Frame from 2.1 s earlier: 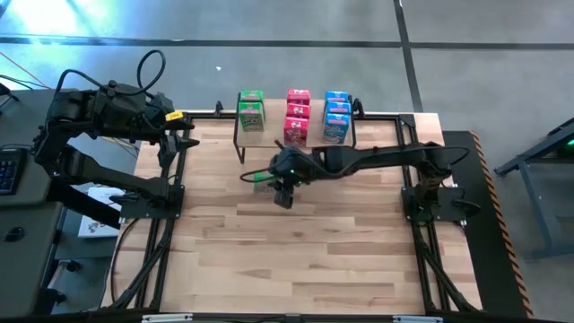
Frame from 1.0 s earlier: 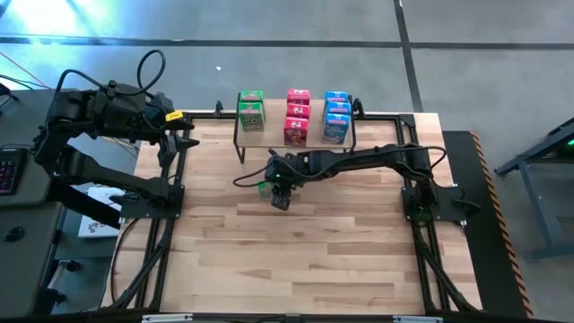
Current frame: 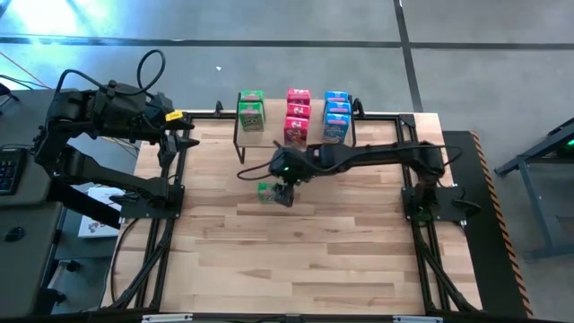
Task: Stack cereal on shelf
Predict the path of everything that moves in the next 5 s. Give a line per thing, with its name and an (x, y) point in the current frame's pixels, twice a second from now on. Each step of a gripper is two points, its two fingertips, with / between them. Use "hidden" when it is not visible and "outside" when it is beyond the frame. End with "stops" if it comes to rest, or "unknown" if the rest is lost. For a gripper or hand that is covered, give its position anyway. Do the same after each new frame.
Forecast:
robot's left gripper: (194, 128)/(199, 142) (194, 128)/(199, 142) (194, 128)/(199, 142) (195, 128)/(199, 142) (194, 128)/(199, 142) (195, 128)/(199, 142) (194, 128)/(199, 142) (194, 128)/(199, 142) (213, 113)/(218, 129) (243, 132)/(244, 149) (256, 162)/(257, 179)
robot's right gripper: (272, 189)/(276, 175) (290, 171)/(293, 154) (345, 170)/(347, 154) (361, 178)/(362, 164) (360, 189)/(359, 176) (357, 191)/(357, 179) stops

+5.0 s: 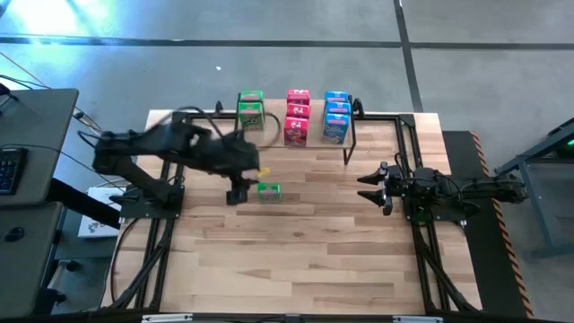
green cereal box: (269, 192) (269, 192) (269, 192) (269, 192) (269, 192) (269, 192) (269, 192) (263, 184) (254, 171) (252, 149) (252, 135)
robot's left gripper: (257, 163)/(258, 181) (266, 177)/(265, 193) (272, 175)/(271, 190) (272, 176)/(271, 194) (271, 179)/(270, 197) (271, 182)/(270, 197) (270, 185)/(270, 195) (269, 187)/(268, 194) (248, 167)/(248, 175) (244, 141)/(243, 150) (246, 130)/(246, 138)

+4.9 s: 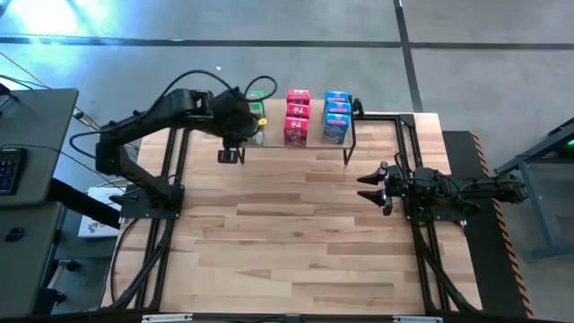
robot's left gripper: (246, 131)/(245, 139) (248, 129)/(247, 137) (248, 125)/(248, 132) (249, 125)/(248, 132) (249, 123)/(248, 133) (251, 120)/(250, 132) (251, 117)/(250, 130) (250, 111)/(250, 125) (244, 113)/(246, 127) (235, 135)/(235, 151) (227, 167)/(225, 183)

